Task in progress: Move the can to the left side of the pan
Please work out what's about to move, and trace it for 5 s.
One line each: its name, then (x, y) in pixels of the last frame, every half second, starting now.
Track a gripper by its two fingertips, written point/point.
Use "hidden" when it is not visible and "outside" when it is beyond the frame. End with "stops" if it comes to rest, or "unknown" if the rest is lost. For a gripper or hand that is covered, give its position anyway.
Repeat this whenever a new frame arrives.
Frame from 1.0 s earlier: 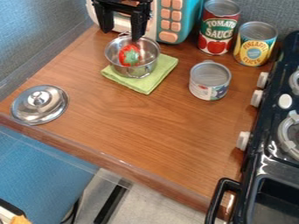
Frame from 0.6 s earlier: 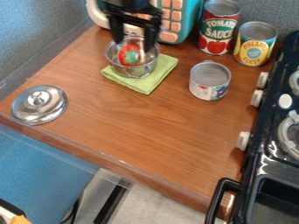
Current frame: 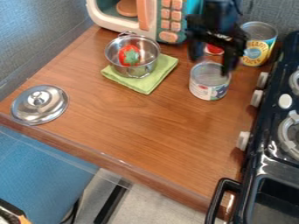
short can with white and blue label: (210, 81) (210, 81) (211, 80) (215, 78) (209, 82) (186, 56) (143, 27) (89, 23) (63, 49) (61, 62) (62, 63)
black robot gripper: (193, 61)/(225, 75) (204, 70)/(233, 85) (220, 78)/(233, 86) (224, 81)/(231, 86) (218, 87)/(224, 91) (192, 53)/(197, 57) (148, 20)/(153, 22) (93, 15)/(99, 18) (66, 43)/(72, 45) (64, 56)/(71, 59) (61, 59)/(73, 62)

